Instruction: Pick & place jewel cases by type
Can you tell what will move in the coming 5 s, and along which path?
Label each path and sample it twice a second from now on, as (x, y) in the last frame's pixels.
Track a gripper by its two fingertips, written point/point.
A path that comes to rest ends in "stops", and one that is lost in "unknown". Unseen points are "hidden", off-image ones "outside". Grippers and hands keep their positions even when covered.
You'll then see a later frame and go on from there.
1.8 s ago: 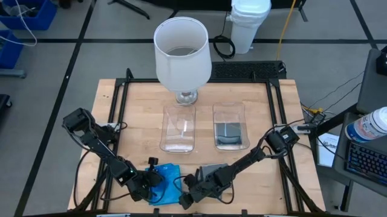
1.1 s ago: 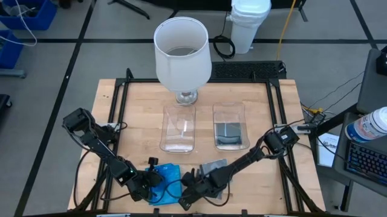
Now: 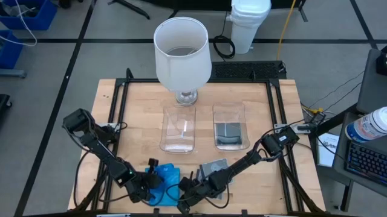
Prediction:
robot's left gripper: (161, 178)/(161, 179) (162, 178)/(162, 179) (162, 179)/(161, 180) (145, 187)/(145, 189) (146, 189)/(146, 191) (151, 179)/(151, 180) (154, 176)/(153, 177) (154, 175)/(154, 176) (156, 173)/(155, 174) (152, 182)/(152, 183) (158, 190)/(157, 192)
robot's right gripper: (177, 201)/(178, 199) (179, 203)/(179, 202) (181, 209)/(182, 208) (181, 209)/(181, 208) (183, 208)/(183, 208) (185, 199)/(185, 199) (187, 184)/(187, 184) (188, 181)/(188, 181) (189, 181)/(189, 181) (191, 177)/(191, 177) (186, 173)/(187, 169)

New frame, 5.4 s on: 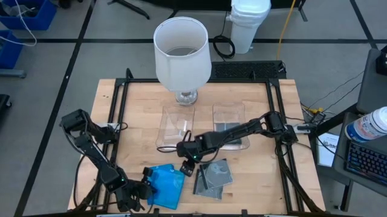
blue jewel case: (166, 189) (166, 189) (166, 189) (166, 189) (166, 189) (166, 190) (166, 189) (167, 171) (170, 149) (172, 126) (174, 125)
blue jewel case: (161, 183) (161, 183) (161, 183) (161, 183) (161, 183) (160, 182) (159, 178) (159, 177) stops
robot's left gripper: (158, 191)/(158, 193) (160, 190)/(159, 191) (159, 192)/(159, 193) (158, 195)/(158, 196) (161, 192)/(160, 194) (161, 191)/(161, 192) (159, 196)/(158, 198) (149, 198)/(148, 200) (146, 198)/(145, 199) (150, 190)/(150, 192) (150, 189)/(150, 190)
robot's right gripper: (185, 168)/(188, 163) (183, 175)/(186, 171) (181, 174)/(184, 171) (180, 175)/(183, 171) (182, 180)/(185, 177) (181, 181)/(182, 179) (180, 182)/(181, 180) (182, 180)/(183, 179) (191, 159)/(192, 158) (188, 125)/(189, 123) (186, 120)/(187, 118)

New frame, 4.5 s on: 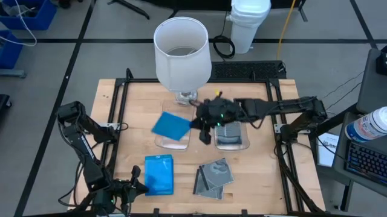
robot's left gripper: (150, 190)/(150, 192) (150, 189)/(150, 190) (150, 188)/(150, 190) (150, 187)/(149, 188) (149, 187)/(148, 188) (149, 187)/(149, 188) (149, 187)/(148, 188) (151, 184)/(151, 186) (160, 174)/(159, 176) (168, 161)/(167, 163) (172, 149)/(166, 159)
robot's right gripper: (188, 125)/(189, 123) (186, 120)/(187, 118) (187, 118)/(188, 117) (184, 123)/(185, 122) (185, 122)/(185, 121) (184, 122)/(184, 121) (184, 123)/(185, 119) (182, 125)/(184, 119) (187, 134)/(187, 132) (208, 152)/(208, 152) (218, 156)/(218, 156)

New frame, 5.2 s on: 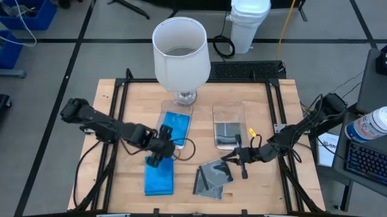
robot's left gripper: (172, 142)/(168, 152) (168, 142)/(166, 149) (171, 146)/(171, 147) (172, 151)/(172, 151) (174, 149)/(174, 153) (183, 159)/(180, 168) (201, 181)/(200, 182) (211, 174)/(211, 174) (208, 173)/(208, 174) stops
robot's right gripper: (220, 159)/(220, 159) (223, 162)/(223, 162) (223, 162)/(223, 162) (223, 162)/(223, 162) (223, 162)/(223, 162) (223, 162)/(223, 162) (223, 162)/(223, 162) (230, 177)/(230, 177) (230, 170)/(230, 170) (232, 176)/(232, 176) (239, 181)/(239, 180)

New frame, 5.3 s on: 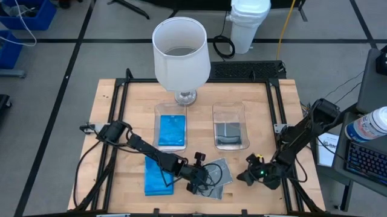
robot's left gripper: (207, 173)/(207, 174) (208, 174)/(207, 174) (208, 175)/(208, 175) (208, 175)/(208, 175) (208, 175)/(208, 175) (208, 175)/(208, 175) (209, 175)/(209, 175) (207, 178)/(207, 180) (198, 171)/(198, 172) stops
robot's right gripper: (237, 179)/(239, 177) (232, 183)/(234, 182) (236, 185)/(239, 184) (234, 179)/(237, 178) (231, 180)/(234, 179) (229, 184)/(231, 182) (229, 182)/(229, 181) (229, 180)/(229, 180) (232, 184)/(232, 184) (231, 186)/(232, 186) (227, 187)/(229, 185)

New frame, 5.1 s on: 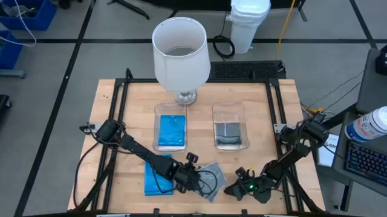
grey jewel case with black spine: (210, 177) (211, 177) (210, 178) (210, 178) (210, 178) (210, 179) (210, 180) (210, 178) (207, 183) (212, 171) (220, 134)
robot's left gripper: (197, 172)/(197, 173) (199, 173)/(198, 174) (199, 173)/(199, 174) (200, 173)/(199, 174) (200, 174)/(199, 176) (200, 174)/(200, 176) (200, 174)/(200, 176) (193, 168)/(193, 169) (182, 181)/(181, 182) (181, 178)/(181, 179) (180, 173)/(180, 174)
robot's right gripper: (226, 190)/(228, 187) (230, 189)/(233, 186) (230, 186)/(234, 184) (231, 180)/(235, 179) (228, 172)/(232, 169) (227, 180)/(230, 177) (228, 179)/(228, 179) (227, 181)/(227, 180) (222, 187)/(222, 186) (229, 167)/(229, 165) (241, 131)/(242, 130)

